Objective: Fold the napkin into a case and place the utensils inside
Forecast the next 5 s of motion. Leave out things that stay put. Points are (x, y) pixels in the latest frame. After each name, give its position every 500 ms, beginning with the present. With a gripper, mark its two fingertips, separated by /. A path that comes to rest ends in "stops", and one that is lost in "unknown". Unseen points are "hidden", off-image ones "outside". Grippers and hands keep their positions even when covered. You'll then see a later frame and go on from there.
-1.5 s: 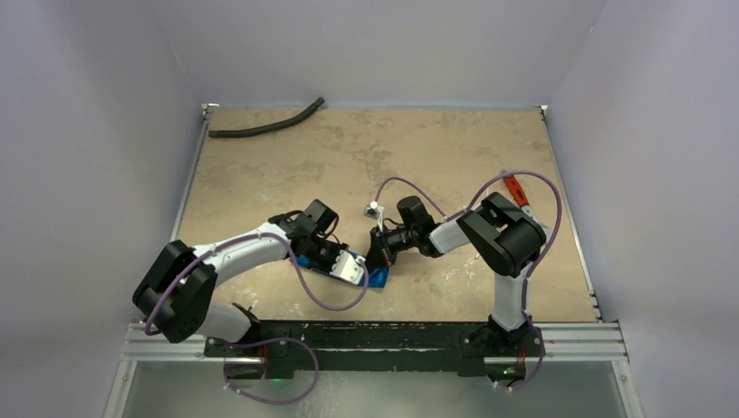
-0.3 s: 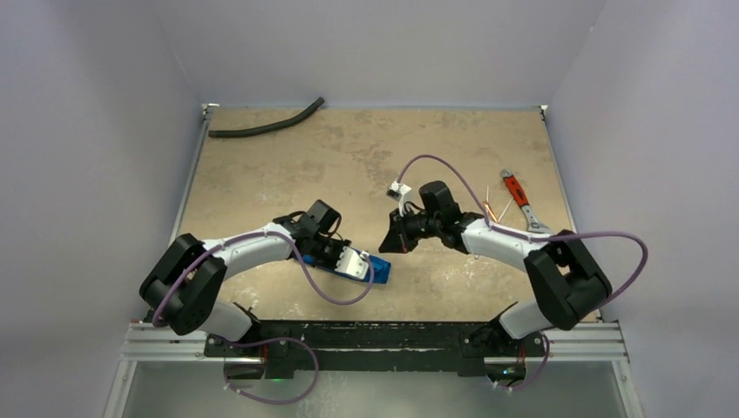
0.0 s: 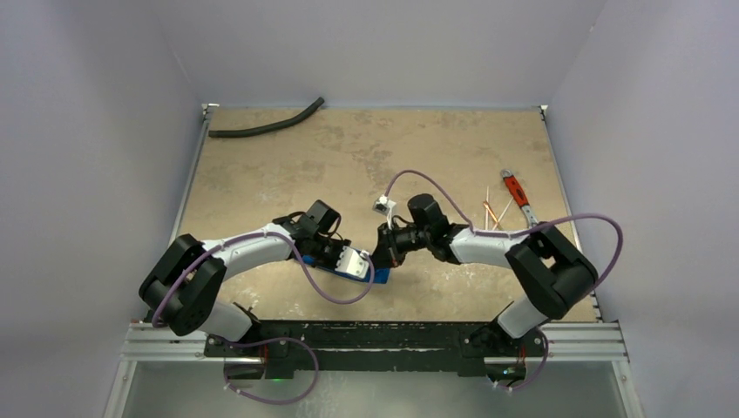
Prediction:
right gripper: (371, 262)/(374, 267) (370, 258)/(374, 262) (370, 255)/(373, 258) (370, 255)/(373, 259) (371, 257)/(374, 261) (362, 254)/(365, 257) (362, 258)/(366, 261) (356, 255)/(360, 259) (349, 250)/(352, 255) stops

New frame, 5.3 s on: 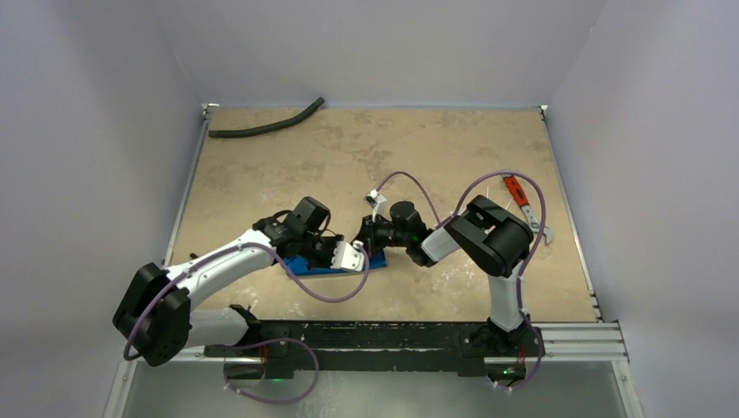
right gripper: (350, 247)/(353, 252) (340, 233)/(342, 237) (347, 237)/(353, 241) (355, 241)/(364, 246) (362, 245)/(373, 251) (363, 248)/(374, 257) (365, 251)/(375, 263) (366, 255)/(375, 268) (367, 264)/(376, 276) (367, 269)/(374, 277) (364, 271)/(371, 277)

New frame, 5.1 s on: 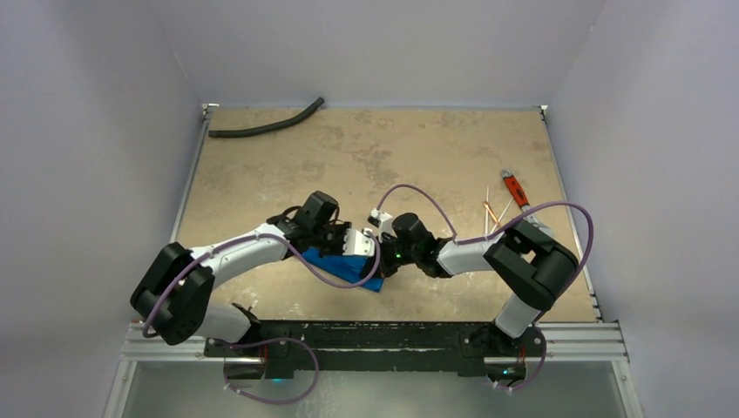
right gripper: (364, 271)/(371, 277) (365, 271)/(372, 277) (366, 268)/(373, 275) (369, 261)/(376, 267) (367, 263)/(374, 269) (369, 262)/(375, 268) (369, 259)/(375, 265) stops

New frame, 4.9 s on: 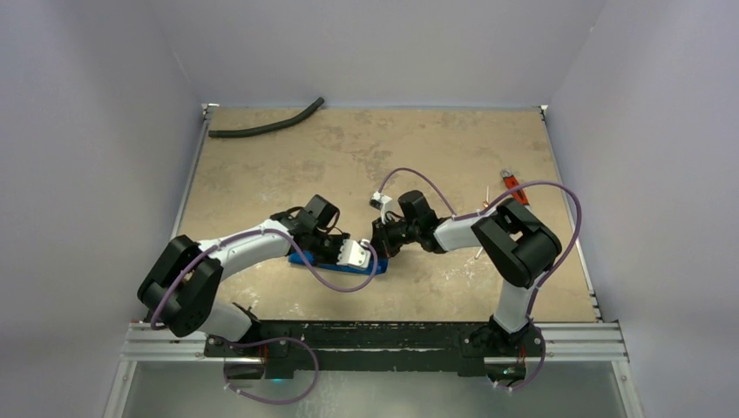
left gripper: (352, 254)/(349, 262) (353, 254)/(351, 262) (352, 254)/(350, 262) (352, 254)/(349, 262) (351, 254)/(349, 262) (351, 254)/(349, 262) (351, 254)/(349, 262) (351, 254)/(349, 262) (350, 252)/(348, 260) (335, 220)/(331, 243) (323, 238)/(320, 250)
right gripper: (369, 254)/(376, 260) (371, 253)/(380, 260) (366, 237)/(382, 246) (369, 222)/(382, 228) (363, 237)/(368, 241) (361, 248)/(370, 255) (356, 247)/(365, 254) (351, 246)/(360, 254) (348, 254)/(353, 258) stops

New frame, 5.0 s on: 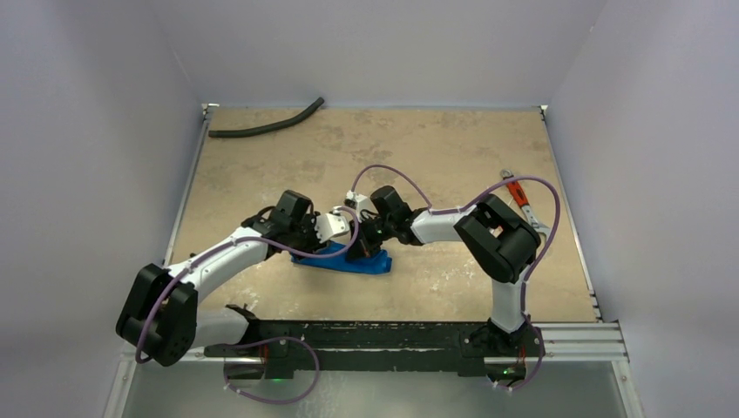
right gripper: (345, 256)/(350, 260) (345, 256)/(350, 260) (338, 252)/(343, 255) (336, 250)/(341, 253) (335, 247)/(339, 251) (331, 248)/(336, 252) (331, 248)/(336, 252) (329, 242)/(334, 246) (327, 235)/(332, 242) (329, 231)/(334, 238) (319, 237)/(324, 243)

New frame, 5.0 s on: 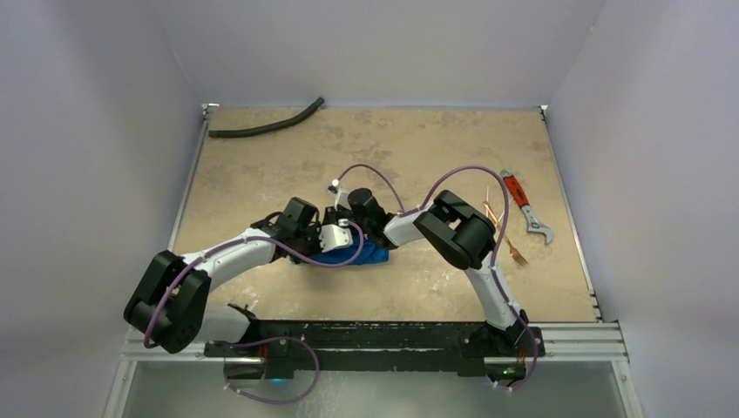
blue napkin: (338, 252) (336, 254) (337, 256) (338, 257) (342, 254) (353, 244) (356, 240) (347, 240) (337, 236) (336, 247) (341, 264)
left gripper: (327, 246)/(324, 254) (327, 233)/(316, 253) (317, 251)/(301, 290) (317, 260)/(302, 293) (320, 260)/(312, 275) (325, 252)/(321, 260) (321, 248)/(320, 253) (312, 245)/(310, 251) (305, 240)/(301, 245) (301, 243)/(296, 247) (303, 254)/(297, 257)
right gripper: (319, 237)/(324, 242) (314, 246)/(319, 249) (312, 246)/(317, 250) (312, 247)/(316, 252) (320, 239)/(327, 245) (346, 209)/(362, 219) (368, 217)/(385, 227) (372, 239)/(383, 247) (362, 237)/(370, 243) (360, 250)/(366, 254) (363, 268)/(368, 271)

